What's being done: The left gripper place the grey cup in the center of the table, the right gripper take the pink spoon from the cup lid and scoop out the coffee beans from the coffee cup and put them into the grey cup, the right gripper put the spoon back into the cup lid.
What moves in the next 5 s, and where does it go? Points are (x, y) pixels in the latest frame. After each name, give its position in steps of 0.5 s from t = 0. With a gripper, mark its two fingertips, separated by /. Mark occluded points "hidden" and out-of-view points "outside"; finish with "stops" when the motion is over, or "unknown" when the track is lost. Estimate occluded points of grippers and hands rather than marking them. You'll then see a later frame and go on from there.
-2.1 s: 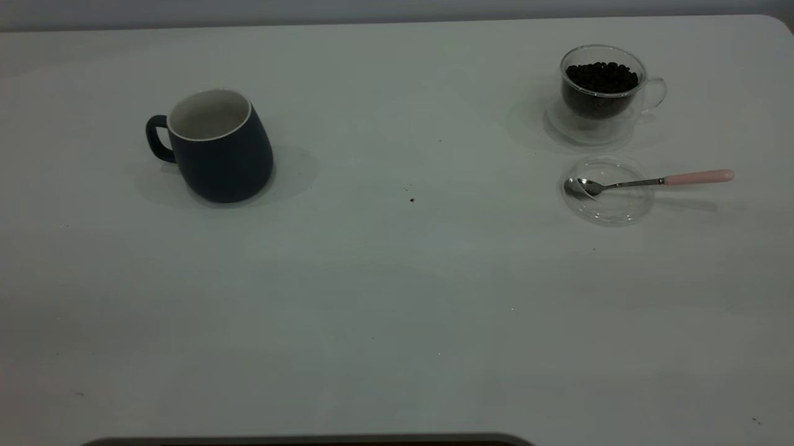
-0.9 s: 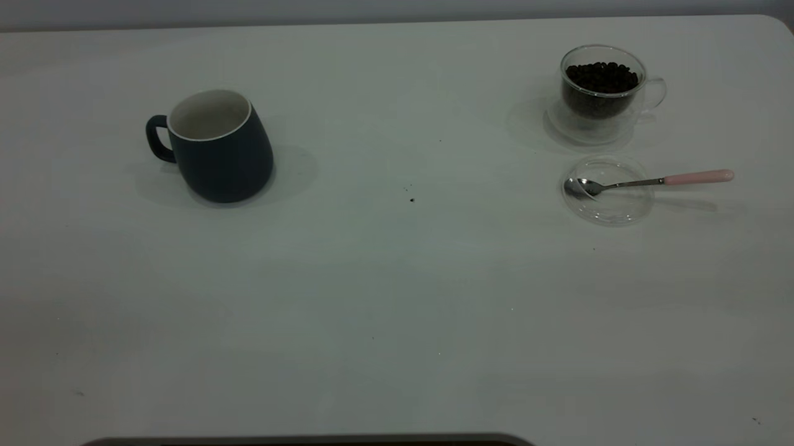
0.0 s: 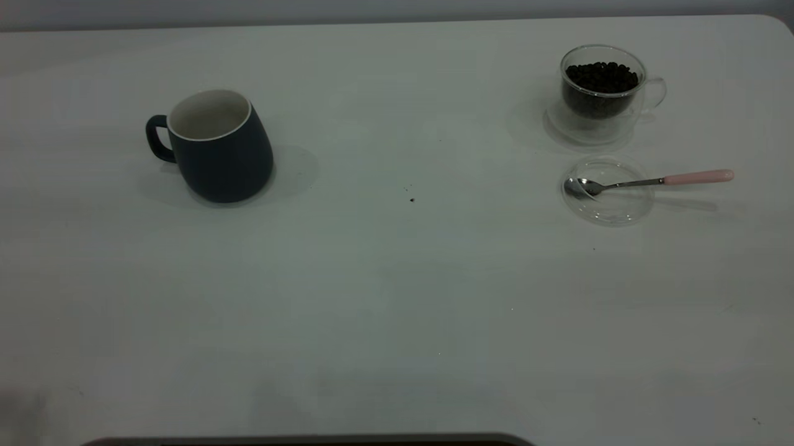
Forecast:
dark grey mug: (216, 145) (216, 145) (216, 145) (216, 145) (227, 145) (271, 144) (340, 147) (358, 148) stops
robot's left gripper: outside outside outside (95, 70)/(101, 101) (150, 106)/(146, 137) (224, 120)/(216, 153) (299, 116)/(293, 152) (302, 115)/(298, 151) outside outside outside

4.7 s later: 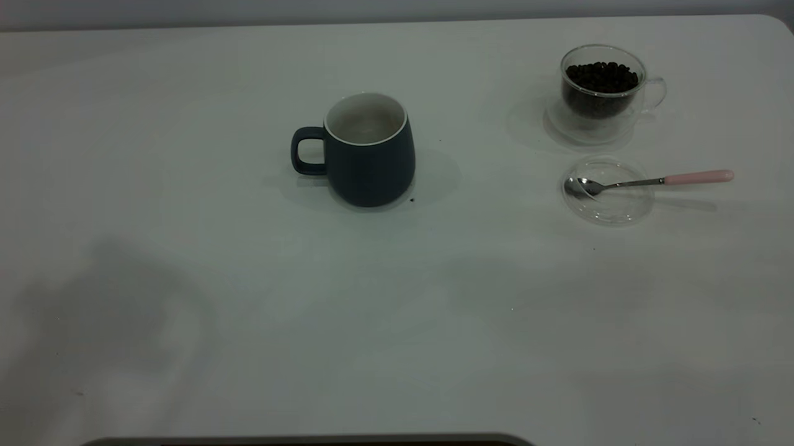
robot's right gripper: outside outside outside outside outside outside outside outside (702, 78)/(752, 89) (753, 126)/(793, 147) (727, 155)/(755, 182)

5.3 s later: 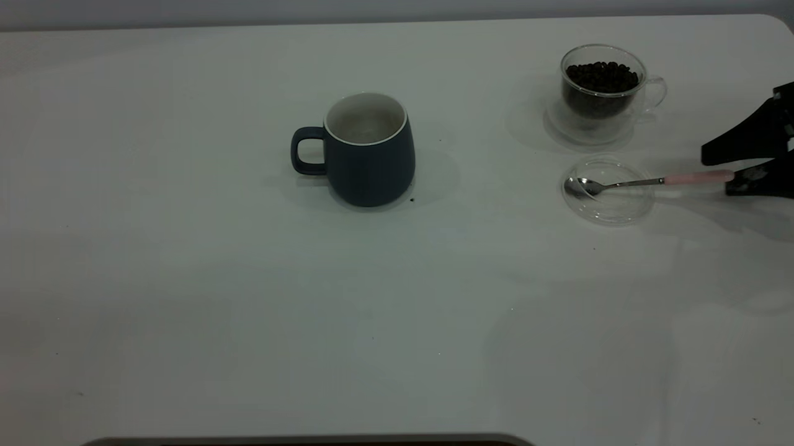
pink-handled spoon: (649, 182) (649, 182) (649, 182) (647, 173) (669, 89) (671, 62) (664, 64) (655, 74) (657, 72) (667, 64) (672, 52)
robot's right gripper: (708, 157)/(732, 186) (679, 165)/(698, 196) (668, 167)/(685, 194) (671, 174)/(674, 179) (708, 104)/(711, 108) (707, 14)/(709, 19) (695, 59)/(698, 64) (685, 72)/(687, 78) (688, 69)/(690, 75) (699, 56)/(701, 63) (705, 50)/(707, 57)

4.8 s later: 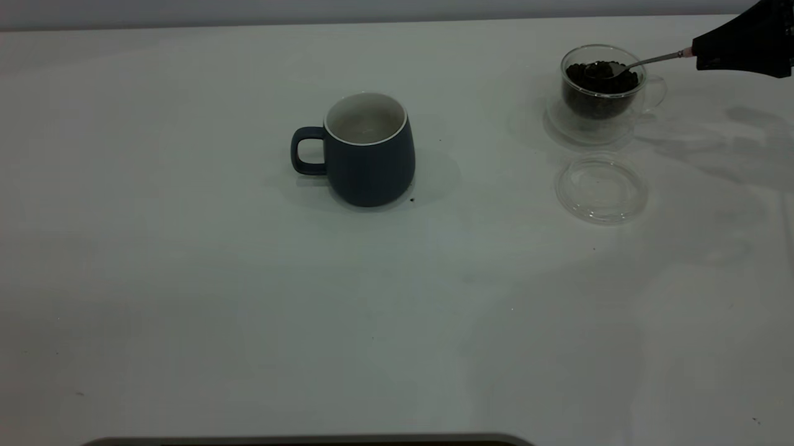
pink-handled spoon: (665, 57) (684, 43) (640, 40) (596, 36) (552, 32) (484, 54) (424, 79) (440, 46) (505, 21) (630, 94) (651, 151)
robot's right gripper: (698, 53)/(700, 60) (720, 41)/(720, 49) (717, 28)/(717, 36) (657, 20)/(658, 28) (584, 28)/(586, 36) (504, 39)/(507, 47) (456, 69)/(459, 75) (452, 62)/(456, 65) outside (705, 91)/(708, 94) (682, 147)/(686, 150)

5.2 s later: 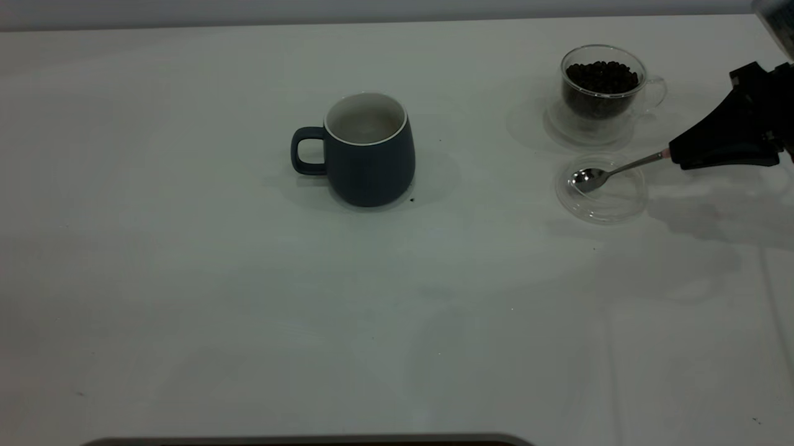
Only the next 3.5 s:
pink-handled spoon: (646, 160) (643, 171) (640, 182) stops
robot's right gripper: (678, 155)/(682, 159) (665, 168)/(669, 172) (669, 176)/(692, 192) (668, 74)/(711, 79) outside outside outside outside

